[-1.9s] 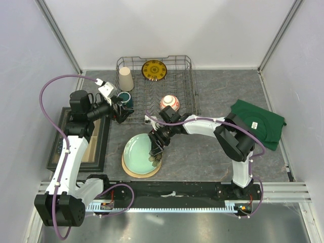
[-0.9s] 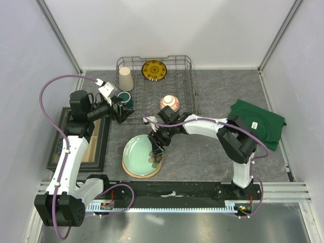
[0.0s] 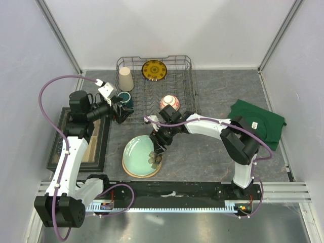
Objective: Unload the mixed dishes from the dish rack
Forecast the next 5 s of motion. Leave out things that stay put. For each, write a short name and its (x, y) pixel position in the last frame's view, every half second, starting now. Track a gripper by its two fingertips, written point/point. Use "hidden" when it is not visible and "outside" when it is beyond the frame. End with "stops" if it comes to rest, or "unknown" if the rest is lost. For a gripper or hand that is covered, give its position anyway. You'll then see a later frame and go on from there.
robot's left gripper: (123, 99)/(133, 109) (123, 99)/(133, 109) (123, 98)/(133, 109) (122, 97)/(133, 108) (123, 69)/(133, 84) (137, 58)/(143, 72) (143, 52)/(148, 67) (146, 55)/(150, 69) (151, 59)/(153, 72) (152, 63)/(154, 73) (153, 67)/(154, 74)
robot's right gripper: (155, 155)/(159, 147) (157, 154)/(161, 147) (158, 153)/(162, 145) (159, 142)/(164, 131) (167, 119)/(174, 108) (176, 114)/(184, 102) (181, 117)/(190, 106) (182, 119)/(191, 108) (183, 121)/(192, 110) (184, 123)/(192, 113) (183, 124)/(192, 114)

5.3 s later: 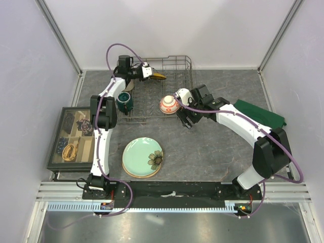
yellow patterned plate: (154, 75) (154, 75) (154, 71) (151, 69) (144, 96) (140, 132) (140, 148) (141, 151) stops
robot's left gripper: (154, 69)/(155, 75) (155, 72)/(155, 74) (154, 68)/(154, 69) (149, 59)/(150, 60) (142, 90)/(143, 91) (138, 134)/(138, 135) (141, 143)/(141, 143) (141, 145)/(142, 146) (141, 147)/(141, 148) stops
robot's right gripper: (183, 124)/(192, 115) (183, 124)/(192, 115) (183, 125)/(192, 115) (187, 118)/(196, 108) (188, 109)/(198, 99) (186, 114)/(196, 105) (188, 116)/(198, 107) stops

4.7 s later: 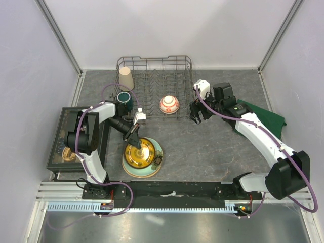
robot's left gripper: (140, 148)/(141, 148) (141, 148)/(142, 151) (141, 147)/(143, 153) (139, 145)/(142, 153) (139, 143)/(143, 153) (138, 142)/(143, 152) (137, 138)/(142, 149) (128, 105)/(137, 118) (118, 91)/(129, 100) (118, 88)/(128, 98) (120, 91)/(128, 101)

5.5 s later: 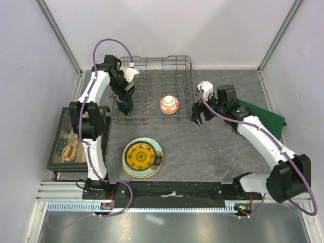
dark teal mug: (125, 102) (125, 102) (125, 102) (125, 102) (125, 102) (124, 99) (126, 94) (131, 92) (137, 92) (139, 88) (140, 82)
robot's left gripper: (121, 91)/(129, 101) (123, 94)/(130, 104) (123, 95)/(131, 104) (123, 95)/(131, 104) (123, 95)/(131, 104) (123, 90)/(130, 100) (123, 85)/(131, 95) (126, 83)/(134, 91) (135, 87)/(138, 91) (136, 81)/(137, 86) (137, 75)/(137, 80)
robot's right gripper: (190, 118)/(201, 109) (191, 118)/(202, 109) (192, 118)/(203, 109) (192, 118)/(203, 109) (192, 118)/(203, 109) (192, 119)/(203, 110) (192, 119)/(203, 110) (188, 119)/(198, 111) (176, 99)/(183, 94) (160, 95)/(165, 91) (148, 89)/(152, 85)

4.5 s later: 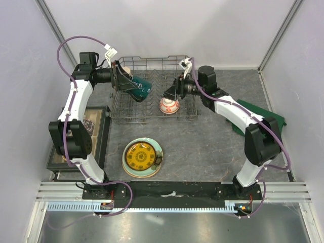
dark teal mug: (139, 88) (140, 82) (140, 80) (140, 81) (141, 83) (145, 83) (145, 83) (144, 84) (143, 84) (141, 86) (142, 90)
robot's left gripper: (136, 81)/(137, 86) (137, 75)/(137, 80) (139, 73)/(137, 77) (139, 74)/(138, 78) (140, 77)/(139, 80) (145, 78)/(144, 82) (145, 79)/(143, 83) (145, 81)/(143, 84) (144, 79)/(142, 82) (142, 75)/(140, 80) (141, 72)/(139, 77)
robot's right gripper: (161, 95)/(166, 91) (148, 89)/(153, 85) (145, 86)/(149, 83) (148, 87)/(152, 84) (147, 84)/(150, 81) (145, 82)/(147, 80) (146, 82)/(146, 81) (146, 83)/(147, 83) (146, 82)/(147, 82) (144, 85)/(144, 84) (144, 88)/(144, 87)

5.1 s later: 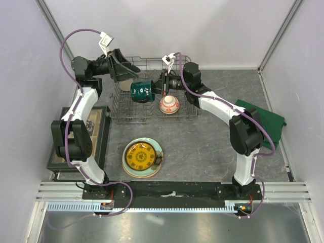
dark teal mug: (143, 91) (145, 99) (151, 101) (171, 106) (192, 120) (185, 134) (180, 139) (178, 142) stops
robot's left gripper: (140, 70)/(138, 75) (138, 63)/(140, 65) (128, 60)/(139, 62) (121, 64)/(135, 66) (118, 68)/(133, 71) (117, 71)/(132, 75) (114, 70)/(129, 74) stops
robot's right gripper: (145, 91)/(145, 91) (148, 98)/(148, 98) (154, 98)/(155, 97) (178, 99)/(178, 98) (197, 114)/(197, 113) (188, 128)/(188, 127) (180, 135)/(181, 134) (181, 136)/(182, 135) (181, 136)/(181, 134) (178, 134)/(180, 129) (174, 128)/(177, 119)

